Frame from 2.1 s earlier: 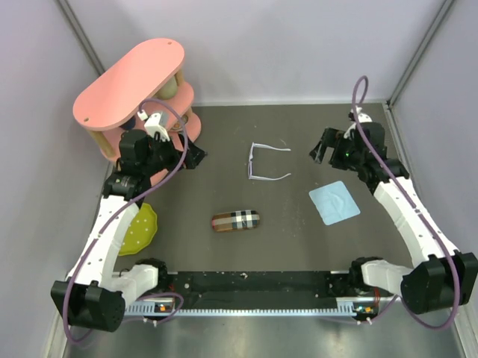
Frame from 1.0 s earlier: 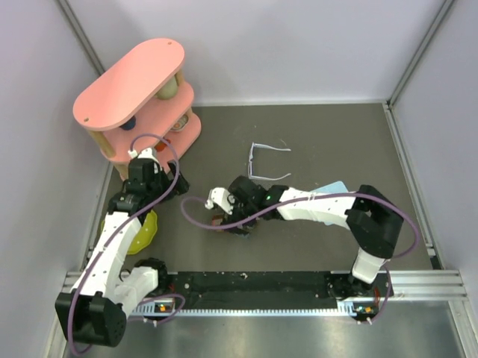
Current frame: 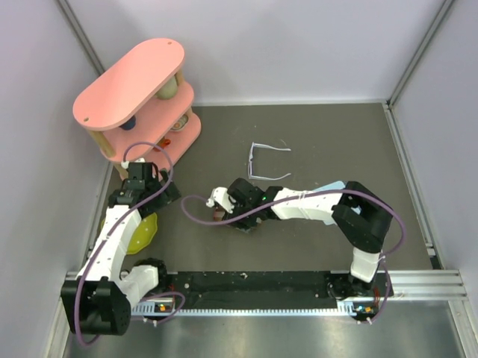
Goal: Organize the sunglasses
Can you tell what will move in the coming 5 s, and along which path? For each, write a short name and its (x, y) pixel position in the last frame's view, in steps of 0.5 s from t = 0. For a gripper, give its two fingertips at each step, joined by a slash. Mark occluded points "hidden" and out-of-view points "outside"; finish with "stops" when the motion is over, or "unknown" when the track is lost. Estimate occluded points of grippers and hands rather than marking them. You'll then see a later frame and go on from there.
plaid glasses case: (237, 218) (235, 167) (226, 155) (221, 150) (221, 150) (222, 154) (220, 159) (220, 157) (224, 161) (226, 174) (220, 189)
robot's left gripper: (157, 209)/(178, 196) (179, 184)/(197, 175) (195, 141)/(204, 146) (206, 134)/(210, 145) (215, 137)/(218, 147) (217, 142)/(218, 152) (215, 156)/(216, 170) (212, 154)/(216, 171) (196, 146)/(211, 153) (167, 161)/(189, 158) (168, 183)/(189, 179)
robot's right gripper: (240, 225)/(244, 210) (234, 177)/(244, 168) (224, 163)/(230, 154) (220, 159)/(223, 152) (220, 159)/(222, 153) (222, 163)/(222, 156) (229, 156)/(227, 150) (232, 153)/(229, 146) (227, 151)/(231, 146) (224, 164)/(233, 163) (215, 182)/(223, 181)

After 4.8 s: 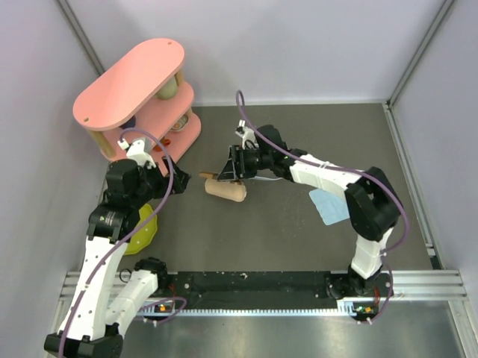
plaid glasses case: (225, 187) (215, 192) (214, 192) (216, 192) (219, 188) (222, 186) stops
robot's left gripper: (167, 179)/(189, 175) (170, 189)/(192, 185) (172, 194)/(193, 190) (174, 196)/(195, 191) (175, 195)/(196, 190) (183, 190)/(201, 183) (192, 182)/(202, 178) (193, 188)/(200, 186) (187, 176)/(201, 170) stops
robot's right gripper: (219, 179)/(228, 177) (209, 183)/(217, 183) (210, 183)/(217, 182) (211, 187)/(222, 184) (213, 184)/(226, 178) (229, 166)/(244, 161) (279, 180)/(289, 182) (307, 189)/(316, 193) (312, 198)/(321, 201) (308, 187)/(318, 188) (308, 189)/(311, 190)

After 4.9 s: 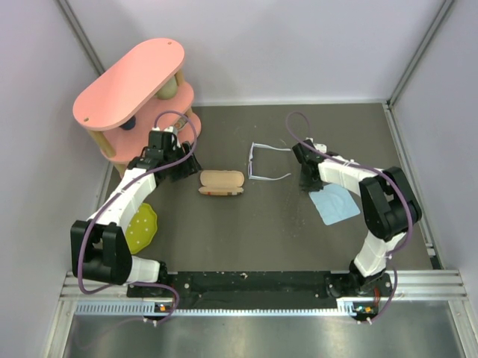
light blue cleaning cloth: (335, 203) (335, 203) (333, 202) (332, 202) (327, 201) (322, 200) (316, 198) (294, 207) stops
robot's left gripper: (188, 175)/(201, 169) (188, 175)/(201, 169) (188, 176)/(201, 171) (188, 177)/(202, 172) (189, 178)/(202, 173) (189, 178)/(202, 173) (189, 178)/(202, 173) (191, 180)/(204, 174) (202, 184)/(215, 180) (256, 177)/(269, 180) (272, 184)/(285, 187)
robot's right gripper: (308, 189)/(311, 190) (310, 192)/(314, 193) (308, 189)/(311, 190) (304, 182)/(312, 183) (306, 191)/(314, 192) (312, 190)/(312, 190) (296, 195)/(296, 195) (275, 218)/(275, 218) (269, 215)/(275, 214) (307, 194)/(319, 198) (313, 197)/(323, 200)

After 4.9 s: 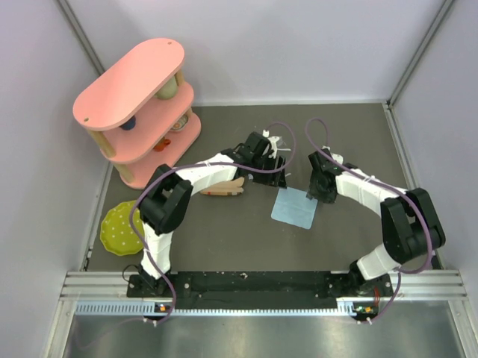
light blue cleaning cloth: (294, 207) (294, 207) (294, 207) (293, 207) (293, 207) (293, 207) (293, 207) (293, 208) (293, 210) (292, 215) (292, 217)
robot's left gripper: (272, 184)/(285, 186) (274, 185)/(287, 187) (276, 188)/(288, 190) (279, 188)/(287, 189) (282, 186)/(288, 186) (283, 186)/(284, 186) (284, 186)/(284, 186) (281, 188)/(281, 188) (278, 196)/(278, 196) (277, 204)/(277, 204) (277, 210)/(277, 210)
robot's right gripper: (313, 198)/(324, 200) (312, 194)/(319, 196) (316, 195)/(318, 195) (312, 193)/(313, 193) (311, 194)/(311, 194) (311, 194)/(311, 194) (310, 195)/(310, 195) (311, 191)/(311, 191) (311, 199)/(311, 199) (309, 206)/(309, 206) (309, 211)/(309, 211)

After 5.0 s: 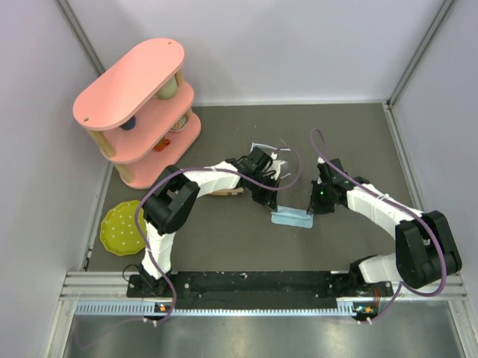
robot's left gripper: (277, 210)/(277, 210) (278, 212)/(278, 212) (273, 213)/(279, 215) (279, 208)/(281, 209) (282, 213)/(282, 214) (282, 209)/(282, 209) (282, 207)/(282, 207) (281, 207)/(283, 207) (274, 185)/(282, 187) (213, 161)/(224, 161) (222, 181)/(225, 181)
robot's right gripper: (309, 212)/(309, 212) (310, 212)/(310, 212) (308, 213)/(311, 213) (306, 210)/(308, 210) (298, 212)/(299, 212) (296, 211)/(296, 211) (295, 209)/(296, 209) (318, 211)/(319, 211) (322, 180)/(332, 184) (304, 178)/(315, 182) (282, 188)/(292, 191)

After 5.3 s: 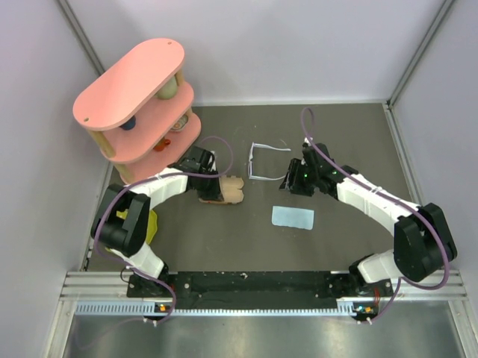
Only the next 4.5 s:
plaid glasses case: (222, 189) (223, 197) (225, 200) (227, 204) (230, 207) (230, 210) (229, 212) (228, 208) stops
robot's left gripper: (222, 199)/(223, 199) (223, 206)/(225, 206) (223, 210)/(229, 208) (215, 206)/(225, 204) (220, 200)/(229, 198) (220, 213)/(227, 212) (218, 223)/(225, 221) (222, 207)/(231, 205) (249, 203)/(262, 204) (263, 209)/(277, 210)
robot's right gripper: (281, 188)/(291, 191) (282, 192)/(292, 194) (287, 193)/(298, 195) (290, 197)/(301, 199) (291, 198)/(302, 201) (292, 199)/(303, 202) (293, 200)/(305, 203) (302, 204)/(315, 208) (309, 212)/(319, 214) (311, 219)/(316, 220)

